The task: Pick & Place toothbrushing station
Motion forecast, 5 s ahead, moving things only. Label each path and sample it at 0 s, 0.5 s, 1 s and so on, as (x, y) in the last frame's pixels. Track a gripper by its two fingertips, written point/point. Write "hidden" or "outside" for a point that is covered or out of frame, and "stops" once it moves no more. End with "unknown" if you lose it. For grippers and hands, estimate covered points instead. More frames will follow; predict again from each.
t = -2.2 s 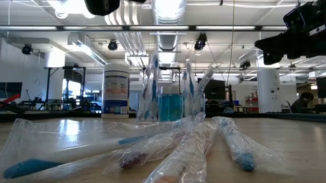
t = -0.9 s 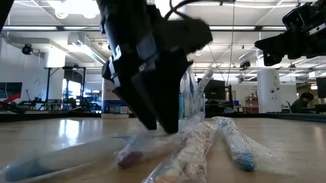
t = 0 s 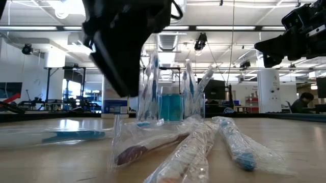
wrapped blue and white toothbrush: (69, 136) (69, 136) (69, 135) (77, 120) (91, 57) (63, 12) (64, 21) (58, 34) stops
robot's left gripper: (124, 93)/(133, 91) (115, 122)/(120, 125) (106, 142)/(109, 149) (114, 138)/(115, 138) (144, 26)/(144, 25) outside outside (64, 8)/(64, 8) (63, 9)/(63, 9) (63, 13)/(63, 13) (64, 13)/(64, 13)

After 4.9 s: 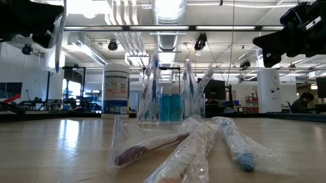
wrapped blue and white toothbrush: (57, 36) (69, 28) (81, 19) (121, 31) (144, 45) (150, 67) (152, 80) (152, 85) stops
robot's left gripper: (63, 13)/(63, 13) (70, 2)/(70, 2) outside (128, 6)/(128, 6) (149, 33)/(149, 33) (153, 52)/(153, 52) (155, 65)/(155, 65) (154, 74)/(154, 74) (147, 83)/(147, 83) (148, 80)/(148, 80) (147, 75)/(149, 73)

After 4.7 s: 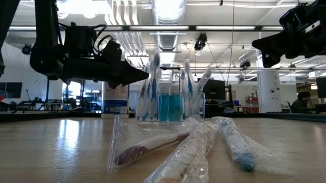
robot's left gripper: (148, 76)/(148, 75) (147, 75)/(149, 73) (147, 72)/(149, 69) (143, 45)/(143, 41) (106, 8)/(106, 7) (88, 16)/(88, 16) (89, 27)/(89, 27) (89, 32)/(89, 32) stops
robot's right gripper: (252, 44)/(252, 44) (252, 44)/(252, 44) (252, 44)/(252, 44) (252, 44)/(252, 44) (253, 46)/(253, 46) (253, 46)/(253, 46) (253, 46)/(253, 46) (253, 46)/(253, 46) (252, 36)/(252, 36) (244, 29)/(244, 29) (220, 36)/(220, 36)

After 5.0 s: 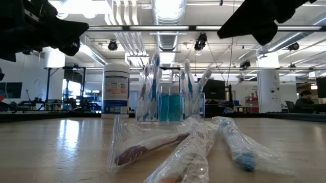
wrapped light blue toothbrush: (241, 145) (241, 145) (241, 145) (241, 145) (256, 139) (264, 139) (271, 137) (265, 132) (261, 87) (258, 66) (256, 45)
robot's left gripper: (90, 32)/(89, 32) (90, 34)/(89, 33) (90, 36)/(89, 35) (89, 40)/(89, 39) (89, 44)/(89, 44) (89, 46)/(88, 46) (89, 48)/(88, 48) (89, 48)/(88, 48) (89, 47)/(88, 47) stops
robot's right gripper: (220, 36)/(220, 36) (205, 66)/(205, 66) (205, 67)/(214, 77) (229, 109)/(246, 114) (243, 133)/(256, 131) (235, 94)/(248, 97) (235, 136)/(248, 134) (240, 136)/(242, 134) (230, 85)/(230, 85) outside outside

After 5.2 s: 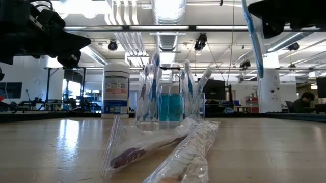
wrapped light blue toothbrush: (255, 37) (270, 33) (279, 39) (272, 38) (252, 30) (229, 27) (207, 28) (196, 42) (192, 64) (188, 82) (189, 86)
robot's left gripper: (90, 46)/(90, 45) (94, 50)/(94, 49) (94, 51)/(94, 50) (94, 52)/(94, 51) (94, 51)/(94, 51) (95, 52)/(95, 52) (95, 53)/(95, 53) stops
robot's right gripper: (248, 9)/(248, 9) (269, 4)/(269, 4) (278, 19)/(278, 19) (276, 25)/(275, 25) (249, 23)/(249, 23) outside outside (192, 41)/(192, 41) (186, 57)/(186, 57) (185, 70)/(185, 70) (184, 82)/(184, 82)

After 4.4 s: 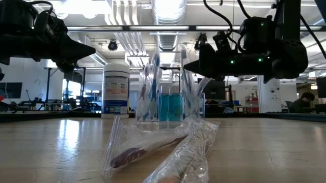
wrapped light blue toothbrush: (188, 81) (189, 85) (190, 88) stops
robot's left gripper: (95, 55)/(95, 55) (95, 55)/(95, 55) (95, 55)/(95, 55) (95, 55)/(95, 55) (95, 55)/(95, 55) (95, 55)/(95, 55) (95, 55)/(94, 54) (94, 56)/(94, 55) (94, 56)/(94, 56) (92, 65)/(91, 64) (92, 71)/(92, 70)
robot's right gripper: (184, 66)/(185, 66) (183, 82)/(183, 82) (188, 81)/(188, 81) (191, 87)/(191, 87) (191, 88)/(191, 88) (196, 69)/(200, 71) (217, 42)/(217, 47) (234, 40)/(234, 40) (244, 27)/(244, 27) (250, 24)/(250, 24) (254, 26)/(254, 26)

